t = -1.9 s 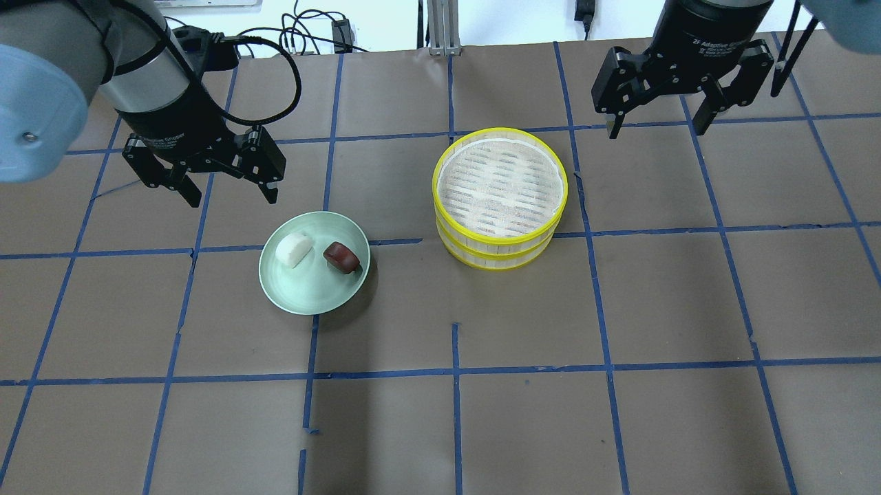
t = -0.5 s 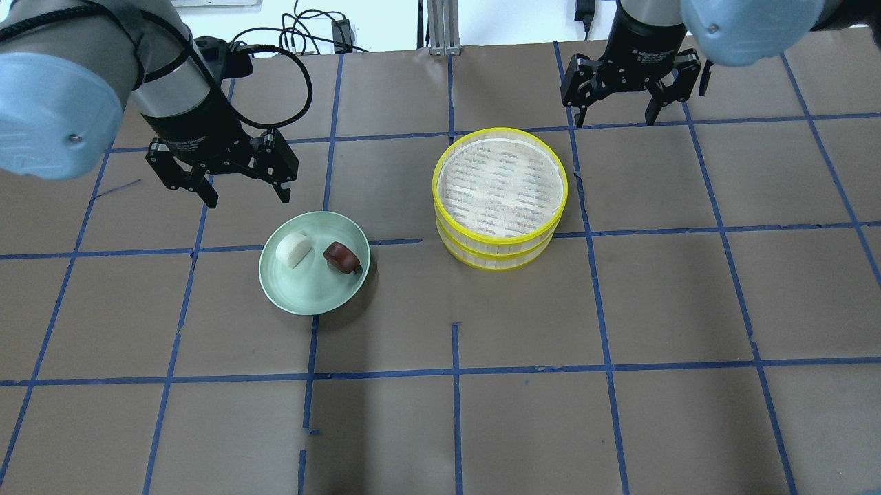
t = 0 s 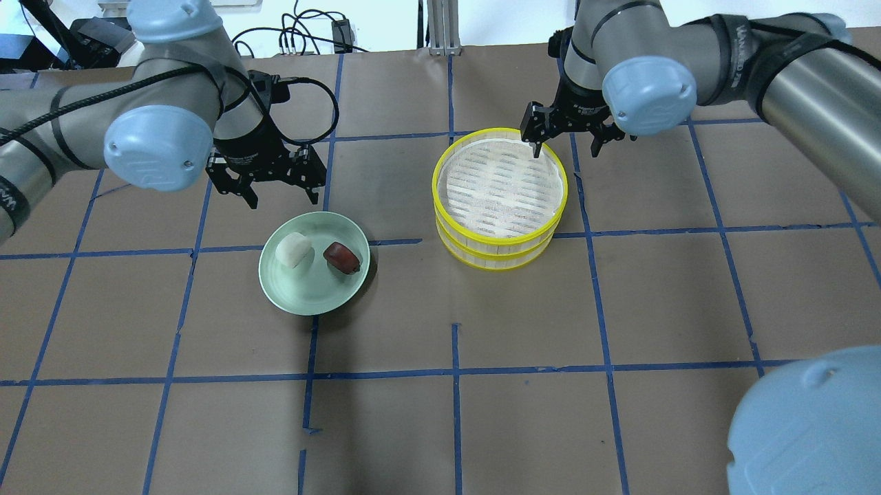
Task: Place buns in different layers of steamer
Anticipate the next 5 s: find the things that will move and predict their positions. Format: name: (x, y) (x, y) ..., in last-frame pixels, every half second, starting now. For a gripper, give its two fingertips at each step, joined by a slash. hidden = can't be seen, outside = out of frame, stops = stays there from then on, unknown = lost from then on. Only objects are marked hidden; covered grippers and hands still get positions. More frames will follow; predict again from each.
white bun: (293, 250) (293, 250) (293, 250) (291, 241) (294, 215) (301, 203) (308, 204) (310, 206) (326, 206) (379, 194) (454, 187)
yellow-rimmed steamer tier: (500, 191) (500, 191) (499, 191) (499, 191) (500, 191) (500, 191) (500, 191) (497, 190) (509, 184) (565, 177) (621, 178)
robot's left gripper: (257, 205)/(313, 200) (271, 226)/(321, 225) (271, 236)/(316, 238) (285, 238)/(304, 238) (294, 205)/(301, 205) (298, 192)/(306, 191) (307, 193)/(314, 192) (308, 194)/(315, 194) (315, 196)/(322, 195) (365, 184)/(373, 182) (456, 164)/(461, 159)
robot's right gripper: (538, 151)/(591, 151) (535, 177)/(585, 177) (551, 184)/(568, 184) (559, 183)/(568, 183) (569, 176)/(577, 176) (564, 181)/(578, 181) (546, 183)/(580, 184) (557, 192)/(565, 192) (563, 187)/(568, 188) (624, 169)/(629, 169) (690, 169)/(694, 168)

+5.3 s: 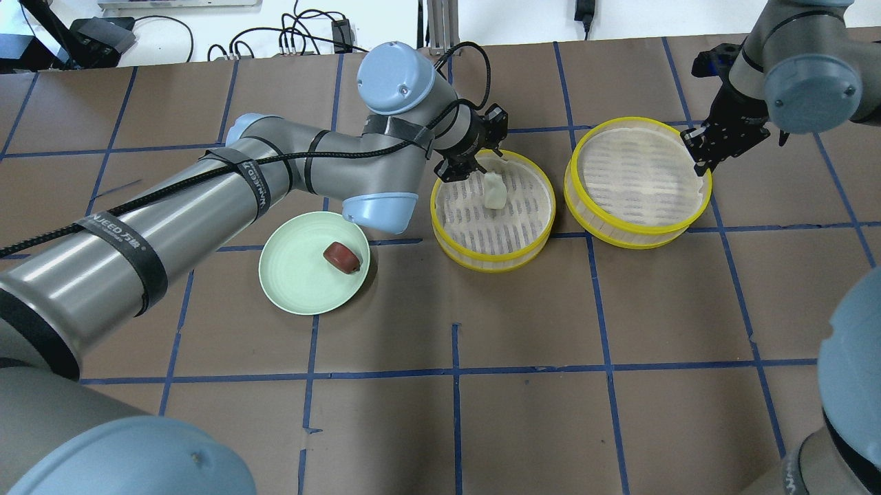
white bun: (493, 190) (474, 178) hidden hidden hidden hidden hidden hidden hidden hidden hidden
brown bun: (341, 257) (341, 257) (341, 257) (341, 257) (341, 257) (343, 257) (346, 257) (344, 246) (344, 219) (384, 176) (456, 160)
yellow-rimmed steamer tier: (639, 183) (640, 182) (587, 178) (529, 173) (503, 178) (495, 185) (497, 192) stops
robot's left gripper: (484, 165)/(493, 155) (467, 168)/(508, 135) (367, 168)/(414, 152) (320, 196)/(366, 186) (315, 232)/(360, 224) (317, 248)/(362, 239) (329, 249)/(355, 244) (338, 238)/(342, 237) (333, 196)/(336, 195) (379, 166)/(382, 164) (468, 133)/(471, 130)
robot's right gripper: (698, 171)/(702, 170) (700, 169)/(705, 169) (676, 168)/(681, 168) (593, 178)/(598, 178) (557, 192)/(562, 193) (556, 201)/(561, 202) (559, 209)/(563, 210) (558, 208)/(563, 209) (546, 198)/(582, 205) (583, 153)/(643, 157) (620, 122)/(692, 119)

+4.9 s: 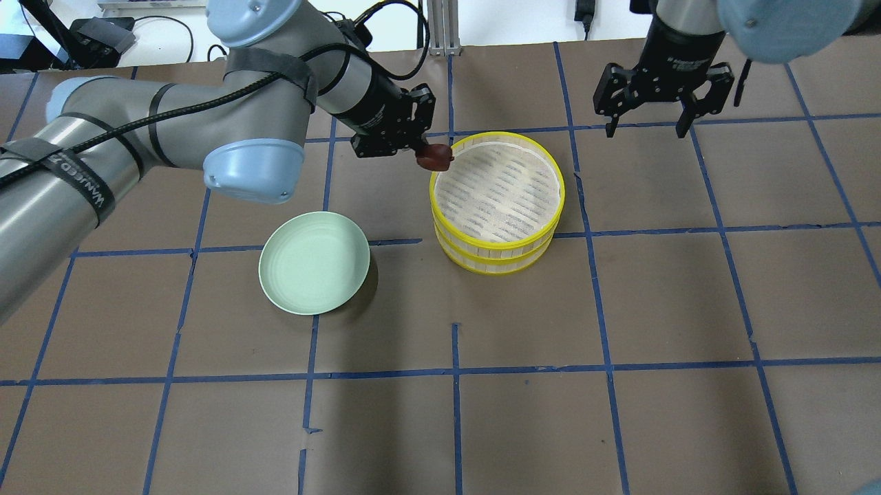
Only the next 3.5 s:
brown bun: (434, 157) (501, 164) (507, 151) stops
robot's left gripper: (448, 137)/(451, 135) (482, 141)/(495, 129) (452, 142)/(497, 108) (348, 130)/(402, 115) (221, 180)/(286, 166) (203, 196)/(271, 182) (196, 199)/(265, 184) (183, 200)/(254, 189)
robot's right gripper: (618, 123)/(686, 122) (614, 143)/(688, 138) (607, 164)/(682, 161) (606, 169)/(678, 163) (604, 164)/(675, 158) (614, 129)/(691, 128) stops

